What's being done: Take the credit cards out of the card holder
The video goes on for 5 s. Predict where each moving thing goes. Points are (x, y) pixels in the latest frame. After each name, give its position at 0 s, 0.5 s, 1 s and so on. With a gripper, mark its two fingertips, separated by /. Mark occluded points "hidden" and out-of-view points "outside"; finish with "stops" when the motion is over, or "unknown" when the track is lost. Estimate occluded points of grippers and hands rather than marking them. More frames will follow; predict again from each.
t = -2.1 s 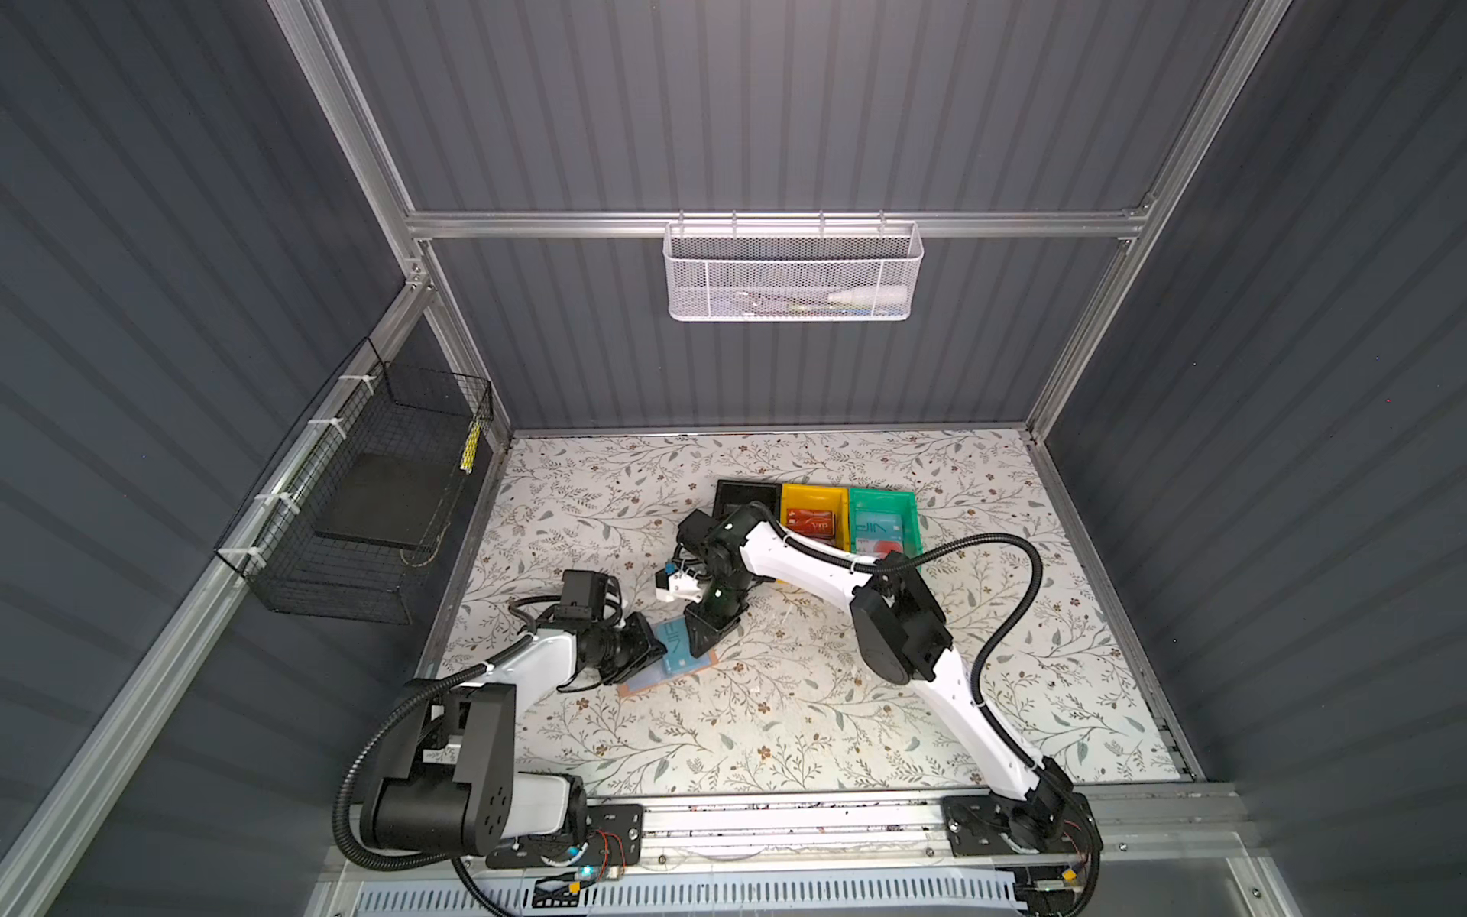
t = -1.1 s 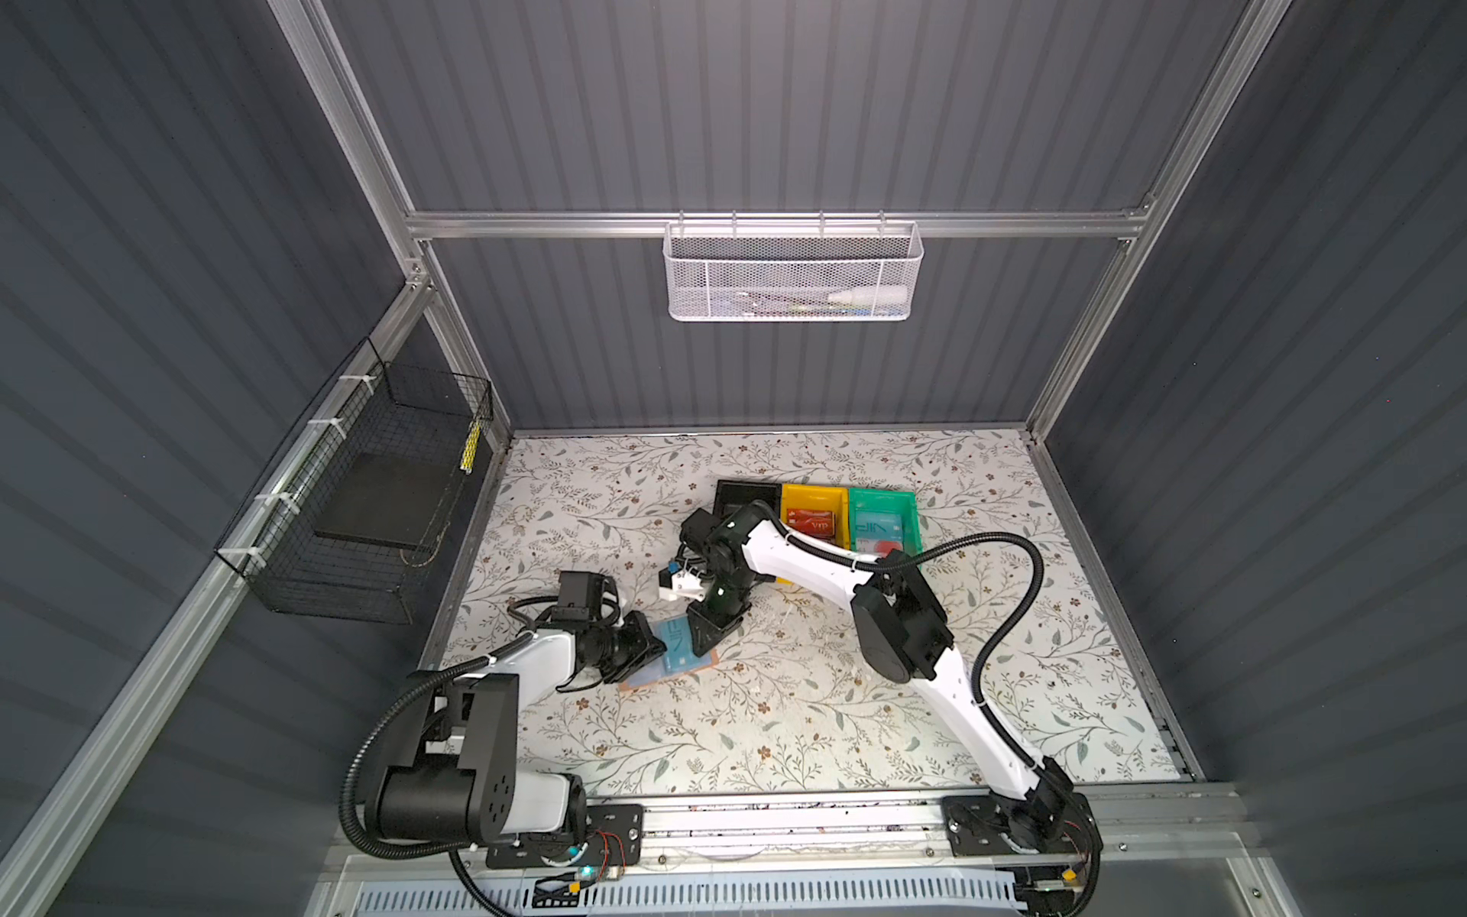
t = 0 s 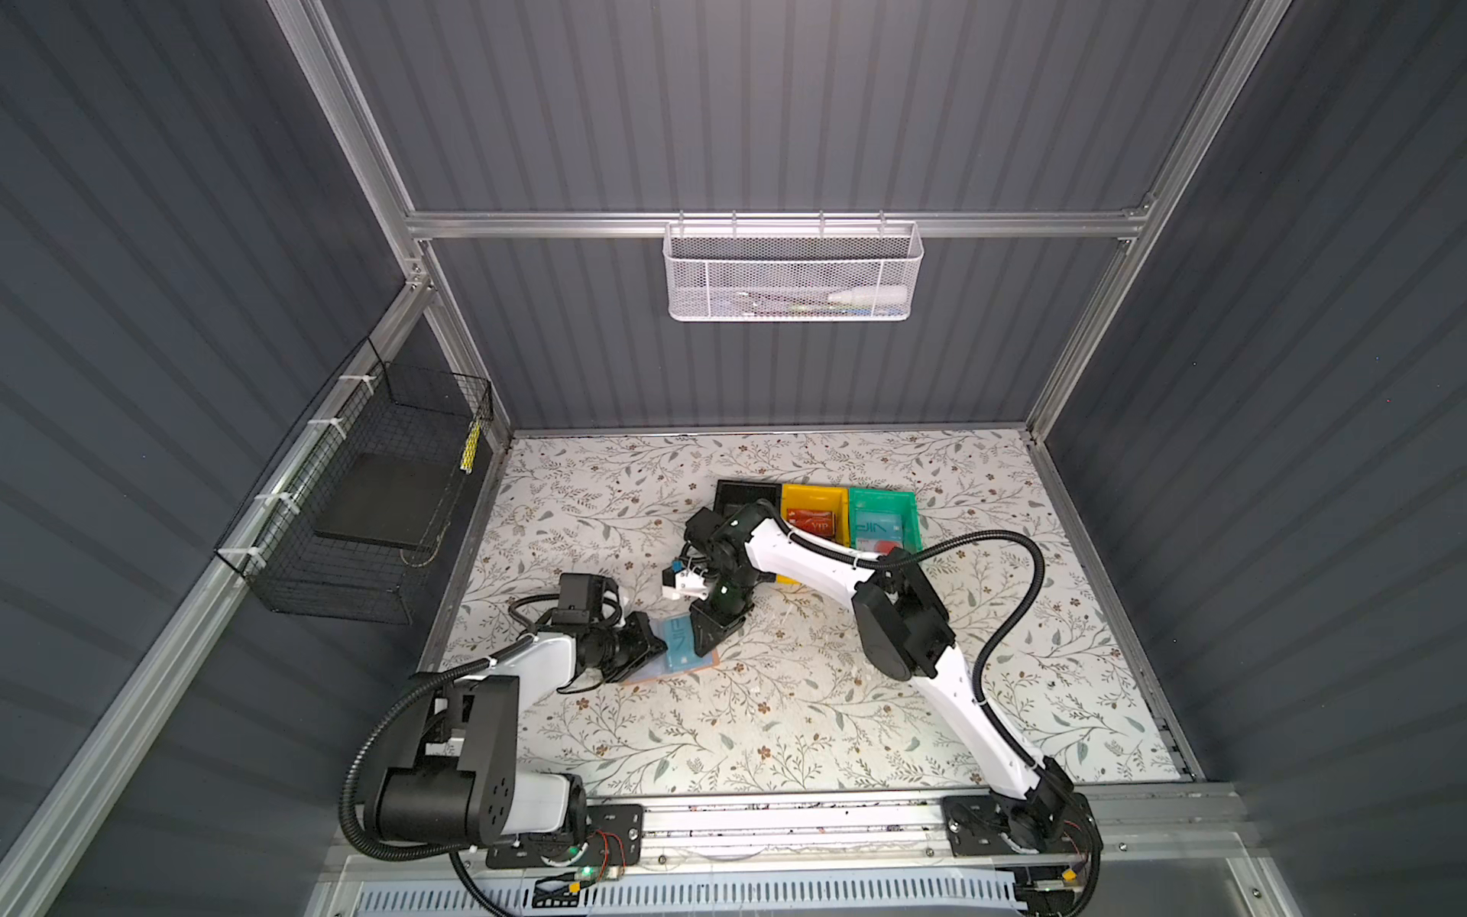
teal credit card: (681, 642) (681, 642) (681, 642) (681, 642) (681, 642) (681, 642) (671, 645) (659, 652) (664, 667) stops
left gripper: (669, 644)/(662, 653) (662, 648)/(655, 657) (667, 641)/(660, 650) (672, 639)/(665, 648) (674, 637)/(667, 646) (673, 638)/(666, 648) (663, 642)/(656, 651) (645, 639)/(640, 649) (631, 624)/(628, 635) (663, 643)/(658, 655) (667, 648)/(658, 663)

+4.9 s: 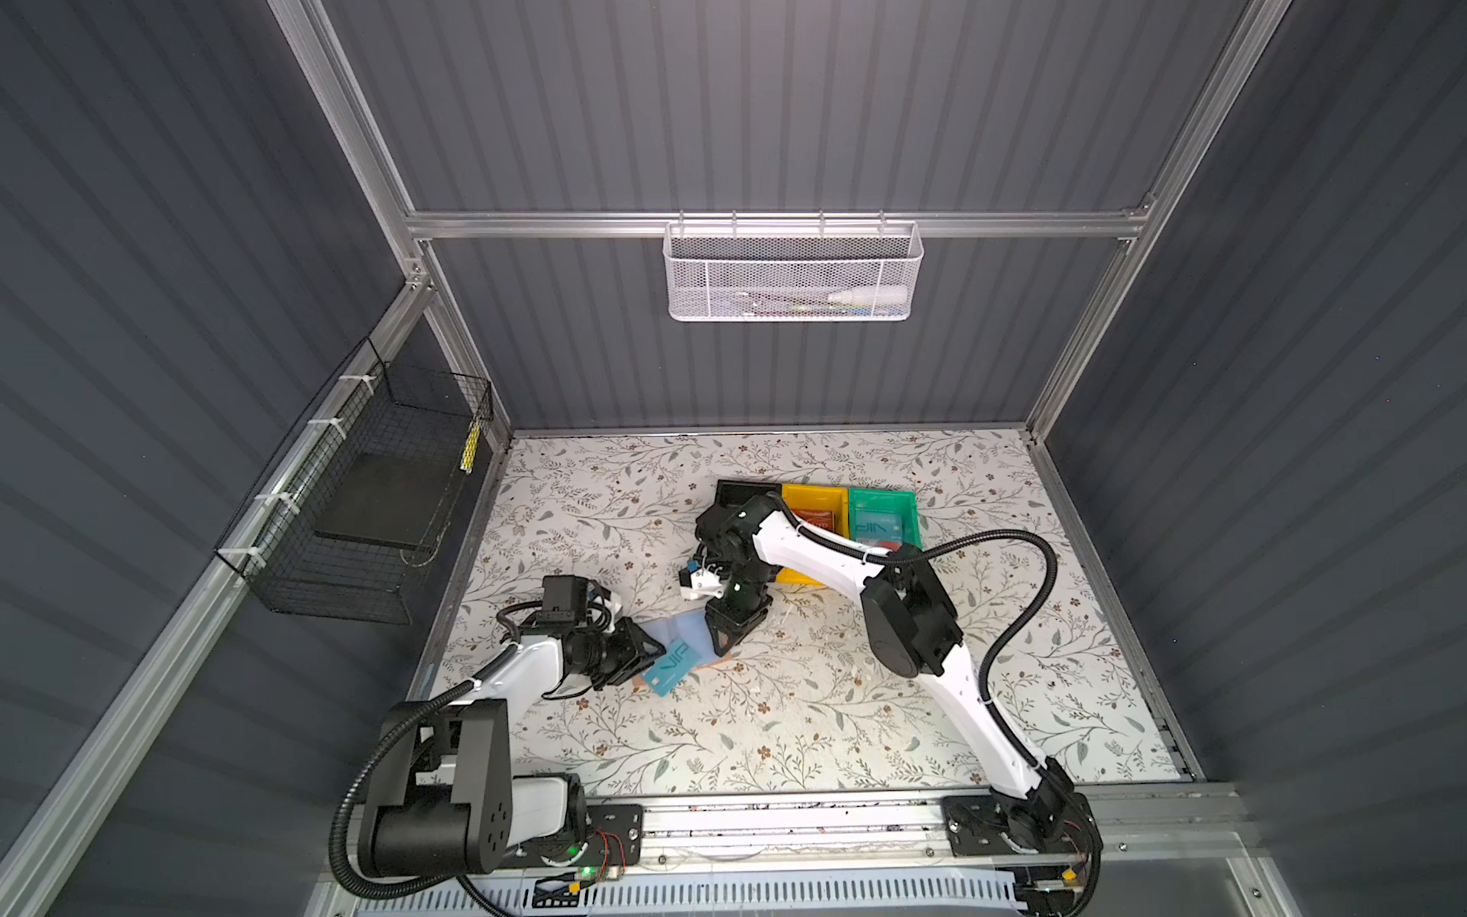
left gripper: (667, 646)/(658, 660) (669, 656)/(658, 673) (671, 666)/(658, 687) (671, 672)/(657, 694) (668, 673)/(656, 693) (666, 674)/(654, 693) (662, 673)/(652, 690) (658, 672)/(649, 685) (649, 665)/(643, 675) (640, 656)/(635, 665) (639, 656)/(634, 665)

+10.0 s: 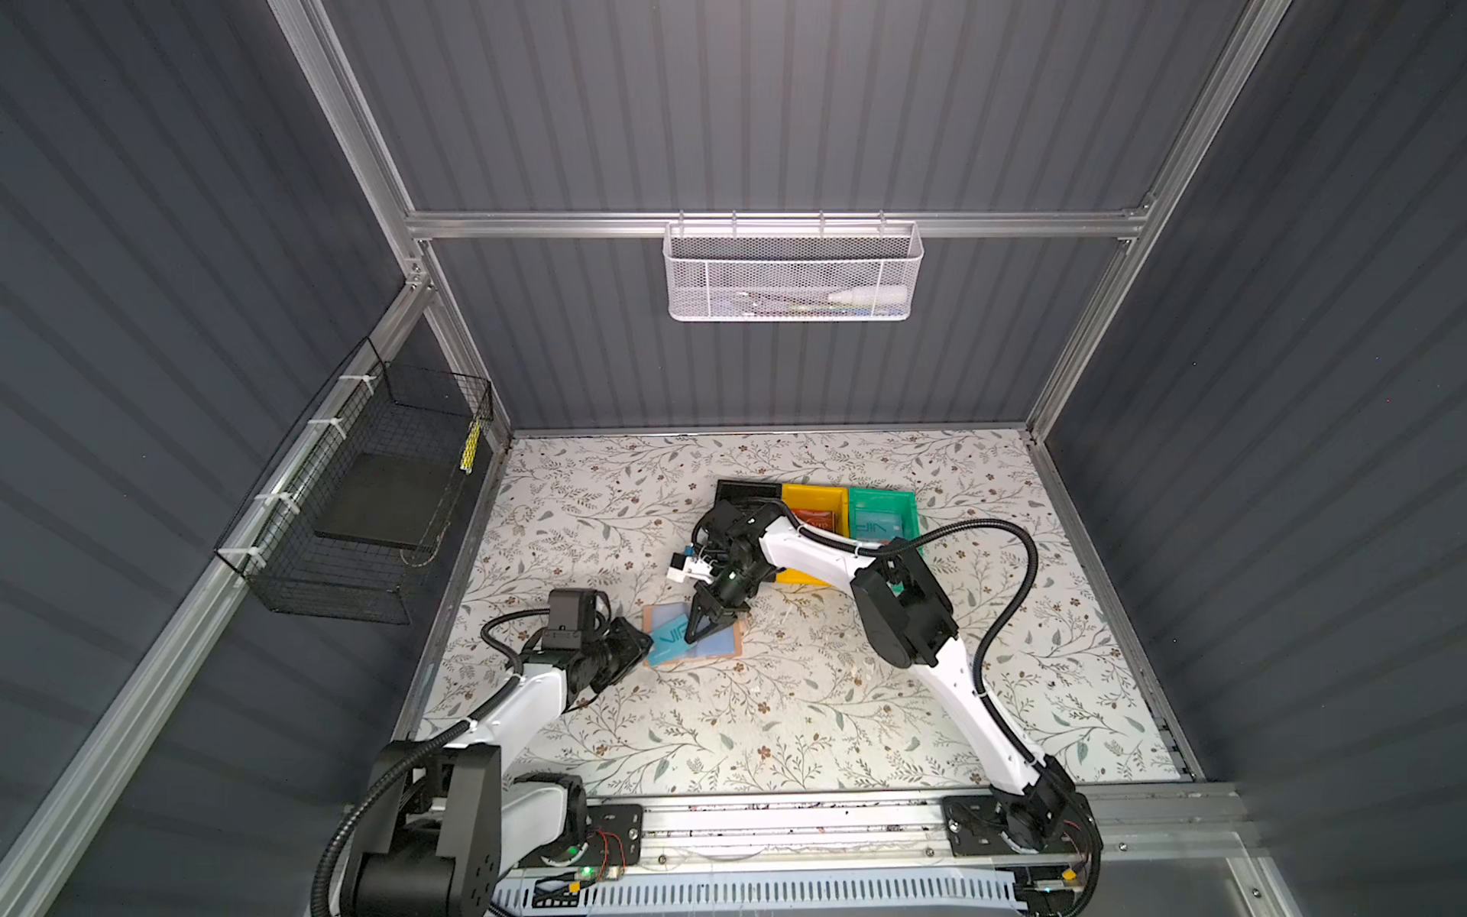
teal credit card: (672, 642) (672, 614) (731, 573) (752, 571) (745, 572) (740, 594) (739, 599) (738, 608) (738, 606) (740, 598) (740, 543)
left gripper: (653, 640)/(646, 651) (646, 628)/(639, 640) (662, 596)/(656, 609) (694, 550)/(681, 569) (725, 548)/(712, 568) (731, 552)/(720, 571) (744, 568)/(728, 585) (749, 578)/(737, 594) (752, 589)/(749, 605) (754, 587)/(749, 601) (743, 532)/(736, 543)
right gripper: (685, 637)/(692, 642) (688, 614)/(694, 619) (747, 575)/(754, 580) (770, 573)/(777, 578) (767, 575)/(773, 580) (763, 591)/(768, 596) (764, 597)/(768, 602) (761, 604)/(766, 608) (761, 605)/(766, 609) (763, 601)/(773, 605) (777, 550)/(786, 564)

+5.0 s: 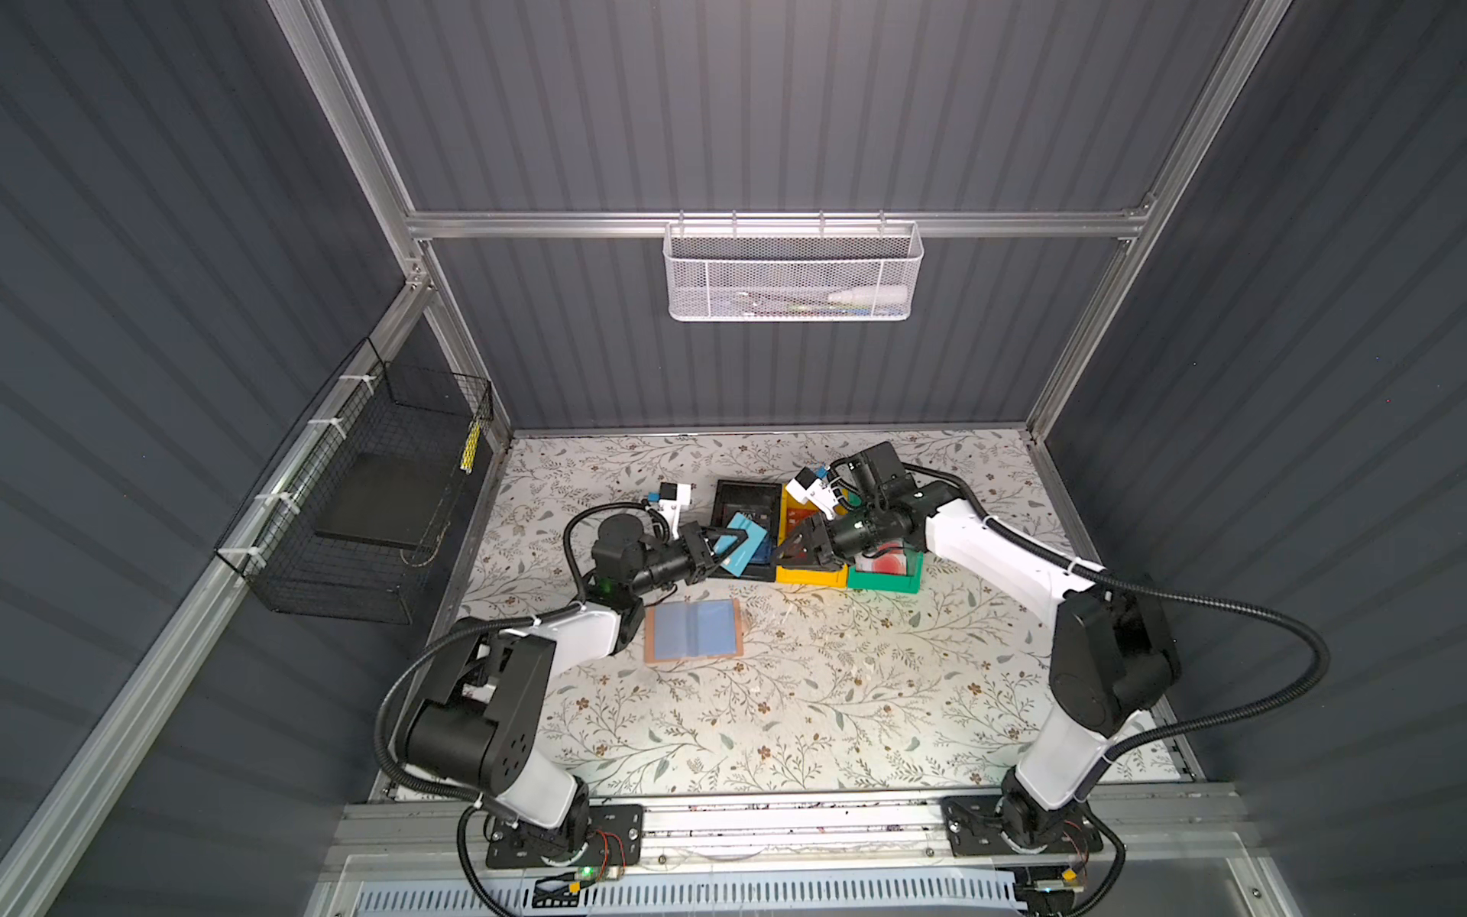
teal credit card: (740, 543) (733, 530) (735, 537) (753, 559) (755, 565) (735, 558) (717, 540) (708, 531) (703, 533) (706, 536) (751, 538)
left gripper: (743, 532)/(736, 543) (736, 520)/(731, 534) (736, 527)/(731, 541) (755, 536)/(748, 549) (753, 540)/(744, 554) (723, 536)/(717, 548) (697, 522)/(696, 530) (685, 515)/(689, 522) (682, 517)/(686, 524) stops
right gripper: (777, 550)/(786, 564) (740, 532)/(752, 548) (740, 538)/(751, 551) (760, 555)/(769, 564) (766, 566)/(776, 574) (771, 566)/(783, 577) (752, 551)/(766, 565) (728, 536)/(739, 552) (714, 537)/(723, 551) (711, 542)/(719, 551) (757, 544)/(763, 550)

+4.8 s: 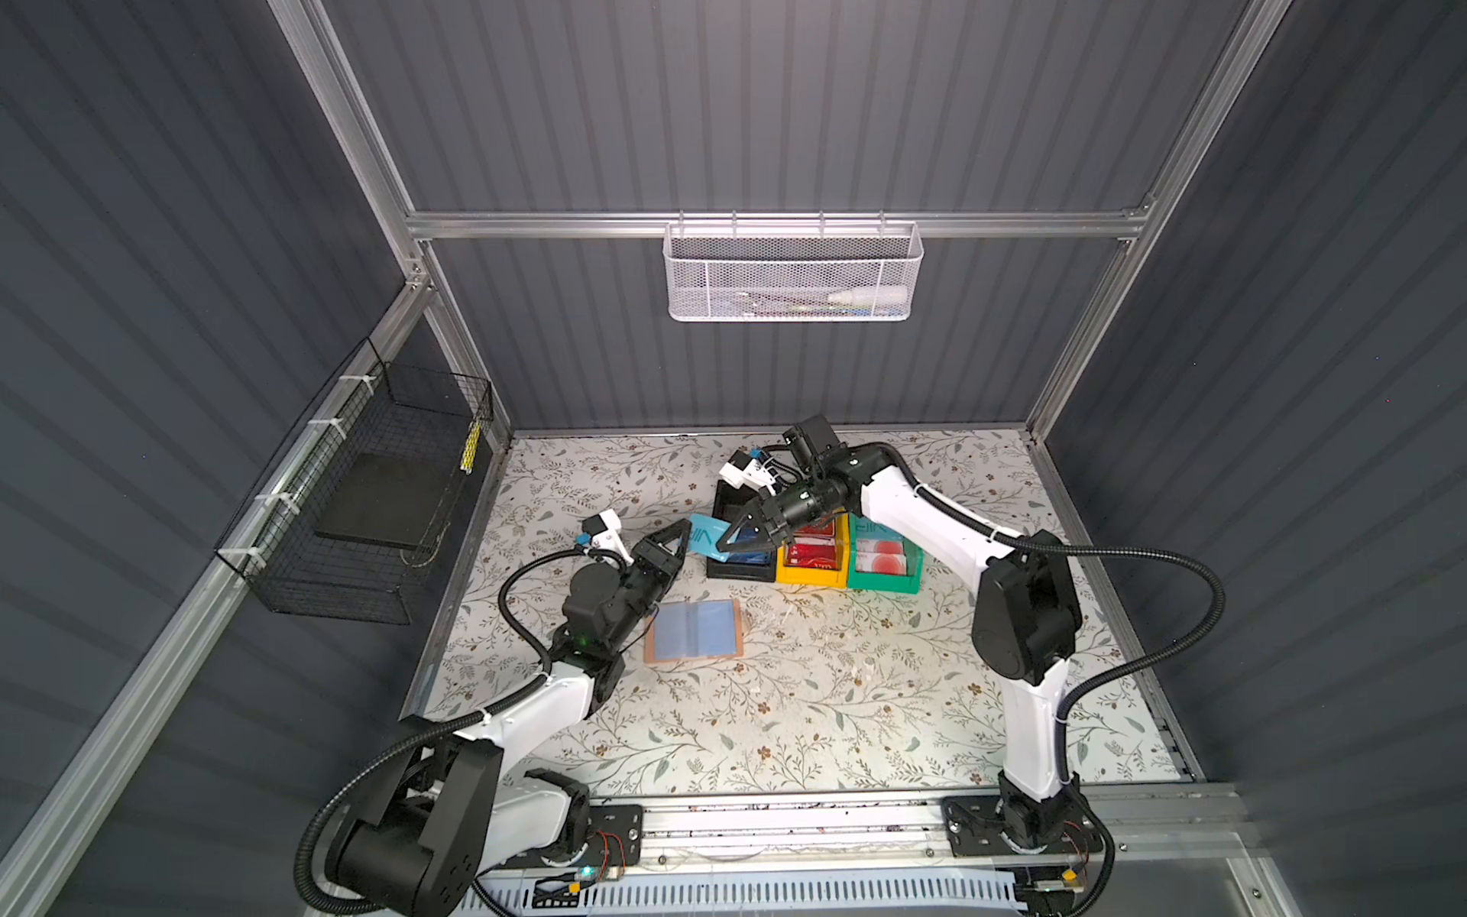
teal credit card: (713, 539) (808, 537) (864, 534) (873, 525) (879, 522) (887, 525) (875, 524) stops
left gripper: (685, 520)/(690, 527) (684, 525)/(685, 544) (680, 525)/(680, 547) (672, 521)/(673, 543) (667, 519)/(669, 540) (667, 519)/(669, 539) (669, 520)/(669, 541) stops
right gripper: (718, 543)/(722, 550) (817, 545)/(824, 550) (872, 541)/(879, 546) (881, 531)/(888, 535) (888, 528)/(895, 533) (895, 531)/(902, 536) (879, 528)/(886, 533) (875, 523)/(882, 528) (872, 527)/(879, 531) (876, 520)/(885, 525) (885, 503)/(898, 510)

